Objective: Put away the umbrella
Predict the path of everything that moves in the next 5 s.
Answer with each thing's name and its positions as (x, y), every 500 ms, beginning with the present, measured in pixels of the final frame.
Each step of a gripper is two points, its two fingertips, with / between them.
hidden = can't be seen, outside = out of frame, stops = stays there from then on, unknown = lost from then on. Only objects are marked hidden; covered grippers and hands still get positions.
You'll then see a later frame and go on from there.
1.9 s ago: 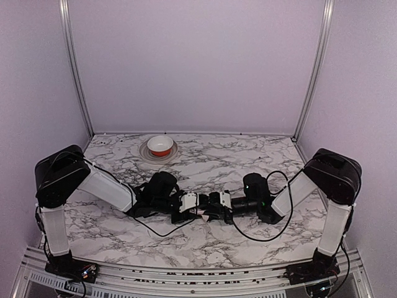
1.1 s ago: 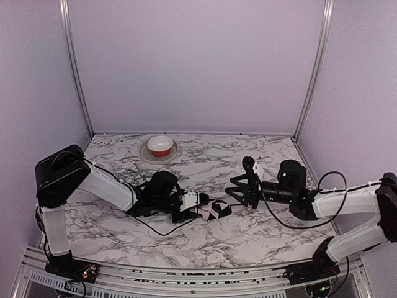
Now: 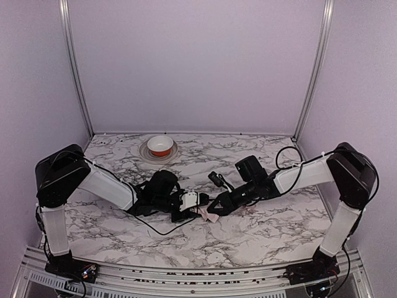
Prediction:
robot's left gripper: (200, 206)/(200, 216) (201, 208)/(201, 218) (202, 209)/(202, 219) (202, 209)/(202, 219) (202, 209)/(201, 219) (202, 209)/(201, 219) (202, 209)/(201, 219) (202, 209)/(201, 218) (206, 214)/(205, 224) (204, 210)/(203, 219) (203, 208)/(203, 218)
robot's right gripper: (207, 212)/(209, 211) (208, 215)/(211, 214) (213, 210)/(217, 200) (226, 223)/(225, 200) (218, 216)/(217, 196) (220, 224)/(226, 224) (211, 222)/(215, 224) (209, 222)/(209, 222) (205, 230)/(205, 230) (205, 246)/(204, 236) (218, 216)/(222, 192)

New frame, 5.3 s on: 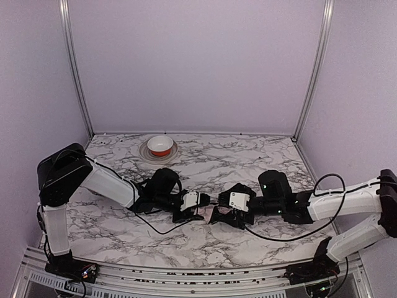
robot's left gripper: (203, 209)/(202, 218) (202, 210)/(201, 219) (202, 210)/(201, 219) (202, 211)/(201, 220) (197, 208)/(197, 226) (192, 198)/(193, 224) (173, 168)/(184, 194) (184, 196)/(192, 207) (191, 214)/(197, 216) (196, 218)/(196, 218) (196, 219)/(196, 219)
robot's right gripper: (220, 221)/(223, 194) (210, 227)/(208, 201) (205, 222)/(203, 209) (204, 222)/(204, 212) (204, 220)/(204, 211) (205, 217)/(205, 208) (206, 215)/(206, 206) (205, 211)/(206, 202) (205, 210)/(206, 202) (204, 207)/(205, 199) (200, 211)/(203, 197)

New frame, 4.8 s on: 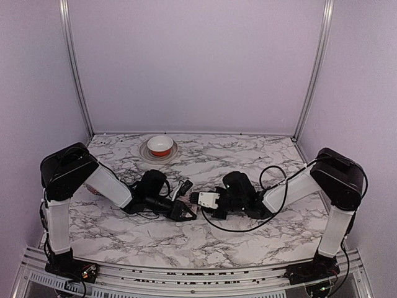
pink folding umbrella: (208, 205) (208, 207) (208, 207) (208, 202) (210, 182) (211, 165) (211, 156) (211, 154) (212, 149) (212, 141) (213, 136)
robot's left gripper: (195, 218)/(195, 218) (196, 219)/(196, 219) (195, 220)/(195, 220) (193, 216)/(193, 216) (197, 190)/(197, 190) (198, 172)/(198, 172) (200, 168)/(200, 168) (199, 164)/(199, 164) (198, 152)/(200, 162) (174, 180)/(178, 191) (179, 140)/(185, 157)
robot's right gripper: (200, 206)/(202, 199) (201, 216)/(204, 194) (208, 216)/(210, 199) (207, 204)/(208, 200) (210, 181)/(212, 179) (214, 165)/(213, 163) (212, 163)/(211, 160) (211, 164)/(210, 160) (212, 159)/(211, 155) (221, 153)/(218, 146) (217, 147)/(216, 141)

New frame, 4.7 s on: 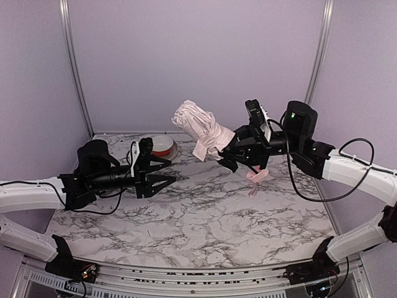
pink folding umbrella: (213, 137) (213, 135) (213, 134) (214, 134) (218, 131) (221, 132) (219, 130) (214, 144) (220, 130) (217, 130) (213, 130)
robot's left gripper: (171, 164)/(176, 179) (186, 143)/(193, 158) (194, 146)/(195, 147) (200, 143)/(200, 143) (206, 143)/(206, 143) (204, 141)/(204, 141) (205, 138)/(205, 138) (196, 123)/(202, 127) (177, 137)/(189, 148) (190, 111)/(195, 139) (203, 127)/(199, 166)
robot's right gripper: (219, 150)/(217, 144) (217, 146)/(216, 140) (216, 147)/(216, 140) (217, 144)/(218, 139) (221, 141)/(221, 137) (227, 143)/(224, 139) (224, 146)/(221, 141) (224, 157)/(218, 151) (228, 147)/(223, 140) (224, 143)/(220, 136) (220, 147)/(215, 139)

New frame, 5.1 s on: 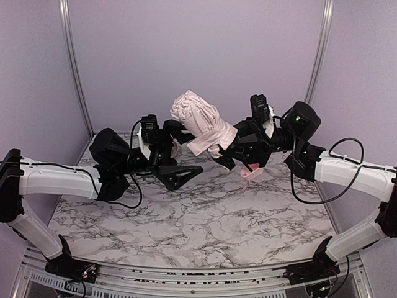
pink folding umbrella: (212, 130) (212, 131) (212, 132) (204, 136) (200, 139) (200, 177) (206, 185) (207, 197) (204, 205) (202, 206) (200, 207)
robot's left gripper: (204, 130)/(202, 169) (209, 115)/(206, 146) (210, 129)/(208, 139) (201, 126)/(204, 132) (197, 128)/(203, 133) (197, 190)/(201, 194) (206, 184)/(209, 186) (206, 200)/(210, 198) (200, 205)/(208, 201) (178, 198)/(195, 193) (126, 160)/(149, 159)
robot's right gripper: (219, 148)/(215, 141) (219, 149)/(215, 142) (218, 151)/(214, 142) (231, 159)/(231, 134) (227, 157)/(233, 134) (221, 163)/(226, 143) (220, 156)/(228, 140) (220, 155)/(231, 143) (220, 155)/(231, 144) (223, 155)/(237, 144) (282, 153)/(300, 156)

